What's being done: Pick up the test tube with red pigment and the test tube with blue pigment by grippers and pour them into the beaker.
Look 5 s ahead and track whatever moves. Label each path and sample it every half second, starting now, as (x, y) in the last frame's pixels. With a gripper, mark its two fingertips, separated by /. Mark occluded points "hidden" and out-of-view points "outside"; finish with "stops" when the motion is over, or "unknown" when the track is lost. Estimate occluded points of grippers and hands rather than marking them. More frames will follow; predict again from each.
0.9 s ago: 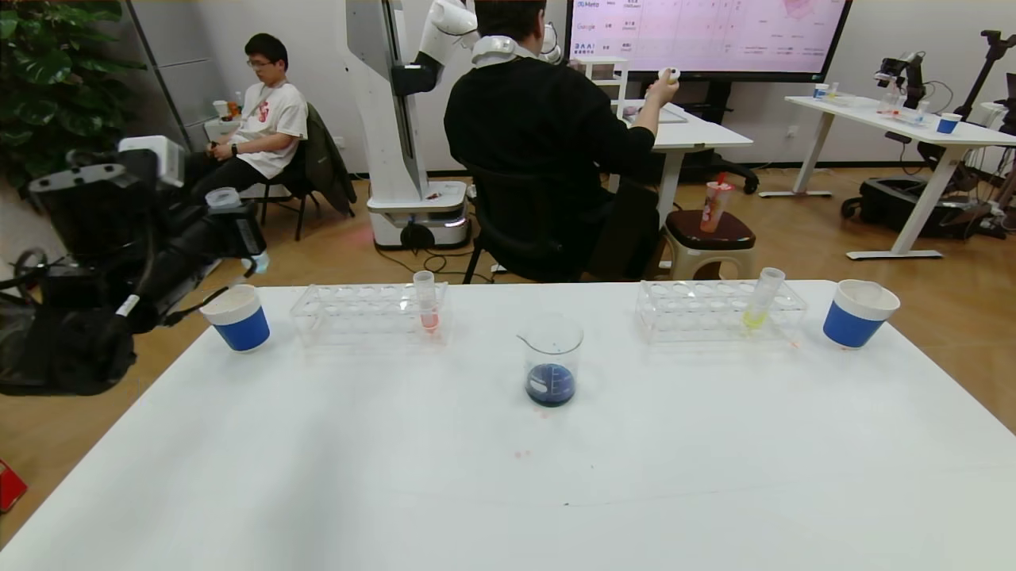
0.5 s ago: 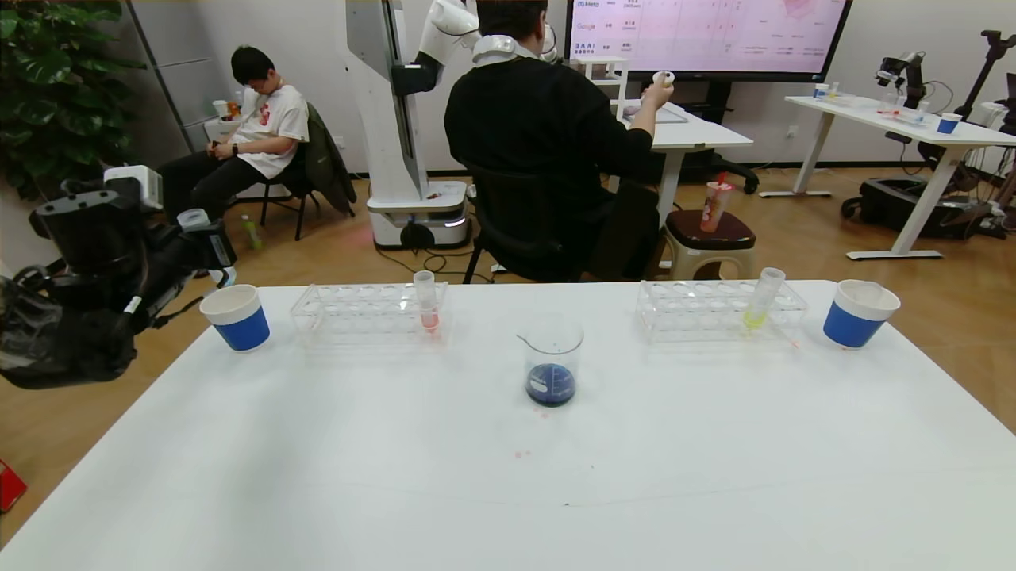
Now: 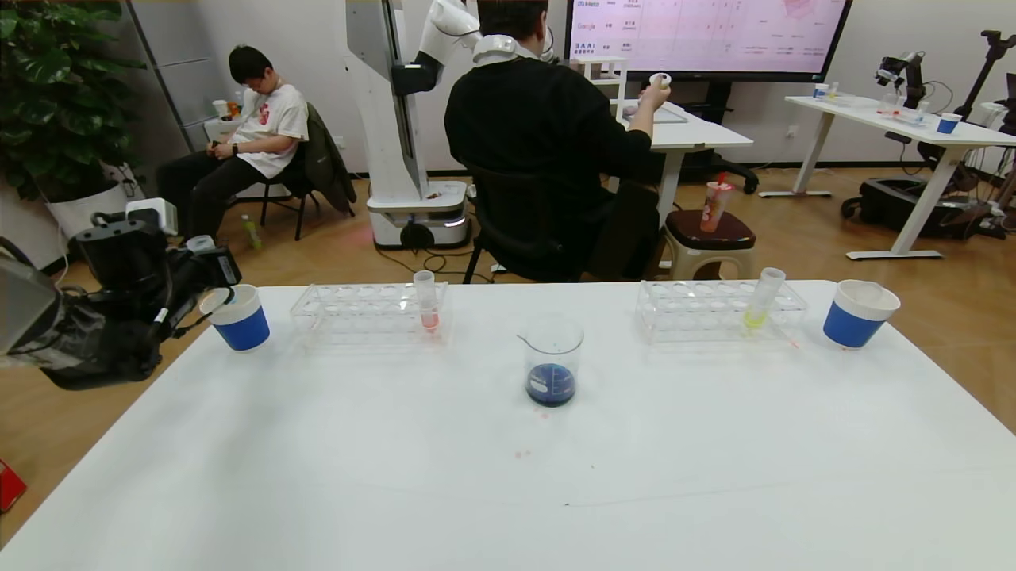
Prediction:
test tube with blue pigment: (218, 276) (226, 295) (227, 301) hidden hidden hidden hidden hidden hidden hidden hidden
black robot gripper: (202, 262)/(229, 255) (211, 280)/(238, 272) (211, 285)/(240, 279) (186, 277)/(258, 267) (205, 240)/(284, 232) (219, 201)/(303, 194) (135, 168)/(214, 157) outside outside outside outside

